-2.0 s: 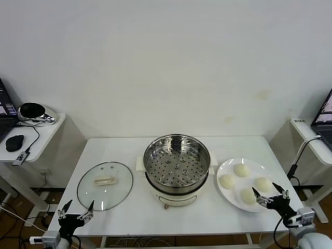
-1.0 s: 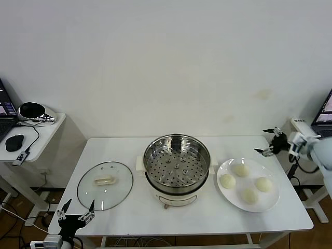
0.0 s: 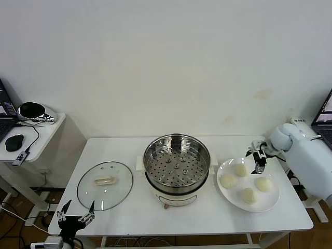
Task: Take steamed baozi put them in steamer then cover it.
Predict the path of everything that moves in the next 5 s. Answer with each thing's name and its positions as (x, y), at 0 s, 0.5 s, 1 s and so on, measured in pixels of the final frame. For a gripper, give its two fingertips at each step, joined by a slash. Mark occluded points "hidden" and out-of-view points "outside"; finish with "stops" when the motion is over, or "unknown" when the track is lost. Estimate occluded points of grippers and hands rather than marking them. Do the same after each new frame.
white baozi: (242, 170) (242, 170) (242, 170) (241, 168) (238, 147) (215, 123) (189, 134) (178, 145) (173, 150) stops
robot's left gripper: (70, 188)/(93, 190) (70, 191)/(93, 192) (71, 193)/(94, 195) (73, 193)/(95, 195) (71, 192)/(94, 193) (68, 191)/(91, 191) (63, 193)/(86, 192) (65, 193)/(88, 193) (68, 193)/(91, 193) (69, 193)/(92, 193) (73, 193)/(96, 193)
robot's right gripper: (245, 151)/(250, 168) (241, 154)/(247, 171) (240, 156)/(244, 169) (242, 153)/(245, 164) (234, 126)/(238, 138) (197, 112)/(205, 123) (179, 130)/(192, 136) (170, 140)/(183, 144) (164, 143)/(177, 147) (164, 138)/(182, 145) (177, 121)/(193, 134)

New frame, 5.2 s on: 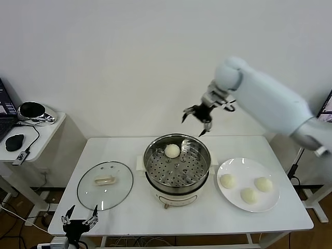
white baozi: (227, 181) (227, 181) (227, 181) (227, 181) (227, 181) (227, 181) (227, 181) (226, 181) (231, 175) (207, 165) (182, 155)
robot's left gripper: (74, 193)/(96, 193) (76, 193)/(98, 193) (74, 197)/(96, 197) (72, 199)/(94, 199) (72, 201)/(94, 201) (72, 203)/(94, 203) (72, 203)/(94, 203) (72, 203)/(94, 203) (74, 201)/(96, 201) (72, 196)/(94, 196) (68, 192)/(91, 192)
robot's right gripper: (195, 111)/(209, 127) (235, 122)/(240, 141) (236, 149)/(240, 167) (229, 160)/(233, 178) (226, 162)/(230, 179) (227, 164)/(230, 181) (225, 166)/(228, 183) (226, 169)/(228, 180) (232, 159)/(233, 170) (214, 134)/(216, 145) (176, 139)/(179, 150)

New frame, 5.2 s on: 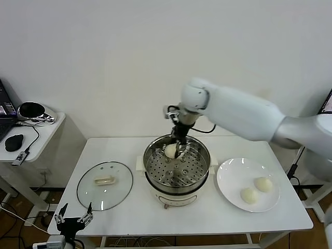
white baozi: (172, 151) (165, 157) (158, 162) (155, 165) stops
white baozi: (249, 196) (249, 196) (249, 196) (249, 196) (249, 196) (249, 196) (249, 196) (249, 196) (249, 195) (249, 194) (248, 181)
robot's left gripper: (67, 191)/(90, 191) (72, 191)/(94, 190) (73, 191)/(96, 191) (74, 192)/(97, 192) (77, 196)/(99, 196) (78, 199)/(101, 198) (79, 199)/(101, 198) (79, 201)/(101, 200) (80, 202)/(102, 202) (81, 203)/(103, 202) (84, 201)/(106, 200)
robot's right gripper: (167, 145)/(171, 156) (155, 154)/(158, 164) (152, 150)/(157, 166) (173, 135)/(178, 152) (224, 135)/(230, 154) (249, 161)/(255, 180) (250, 175)/(255, 194) (248, 181)/(254, 199) (247, 180)/(252, 199) (249, 182)/(252, 195) (248, 167)/(251, 179)

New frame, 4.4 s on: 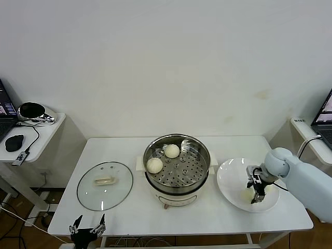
white baozi: (248, 195) (252, 188) (231, 151) (209, 156) (188, 160) (178, 165) (178, 176) (177, 180) stops
robot's left gripper: (81, 203)/(103, 203) (84, 201)/(105, 201) (82, 198)/(104, 198) (80, 198)/(102, 197) (80, 197)/(103, 196) (82, 195)/(104, 193) (82, 195)/(104, 194) (83, 196)/(105, 195) (83, 196)/(105, 194) (87, 197)/(109, 197) (89, 200)/(111, 201)
robot's right gripper: (248, 182)/(252, 196) (250, 174)/(253, 185) (223, 137)/(227, 149) (191, 136)/(202, 145) (179, 155)/(193, 157) (170, 163)/(183, 161) (169, 177)/(182, 174) (167, 176)/(186, 173) (171, 150)/(192, 155) (218, 127)/(229, 146) (250, 144)/(257, 163)

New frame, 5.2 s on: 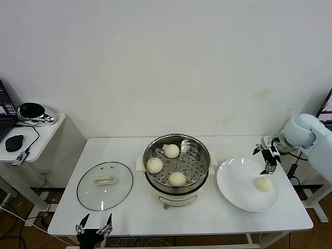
white baozi: (264, 184) (264, 184) (264, 184) (264, 184) (263, 184) (266, 177) (242, 149) (213, 149) (191, 149) (192, 154) (193, 159)
robot's left gripper: (88, 202)/(110, 202) (87, 204)/(109, 204) (87, 206)/(109, 207) (87, 207)/(109, 208) (87, 208)/(109, 208) (89, 204)/(111, 205) (85, 196)/(107, 197) (81, 191)/(104, 192) (80, 190)/(103, 191) (83, 190)/(105, 191) (85, 191)/(107, 192)
robot's right gripper: (255, 149)/(261, 168) (259, 159)/(264, 177) (260, 166)/(265, 184) (261, 168)/(266, 185) (262, 170)/(265, 184) (265, 166)/(266, 174) (239, 138)/(241, 147) (204, 131)/(206, 140) (189, 143)/(192, 151) (192, 150)/(195, 158) (191, 147)/(195, 160)

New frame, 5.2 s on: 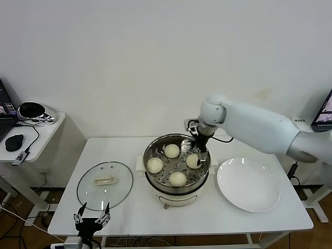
robot's left gripper: (85, 191)/(108, 191) (86, 191)/(109, 192) (87, 189)/(109, 189) (84, 182)/(106, 183) (73, 164)/(94, 173) (85, 157)/(95, 169) (91, 159)/(97, 172) (95, 159)/(100, 172) (95, 156)/(99, 169) (93, 153)/(99, 165) (94, 151)/(99, 163)
robot's right gripper: (193, 142)/(198, 159) (198, 122)/(199, 142) (216, 99)/(204, 116) (261, 117)/(240, 119) (276, 153)/(257, 148) (274, 172)/(254, 167) (274, 180)/(254, 175) (275, 182)/(255, 177) (277, 184)/(257, 178) stops

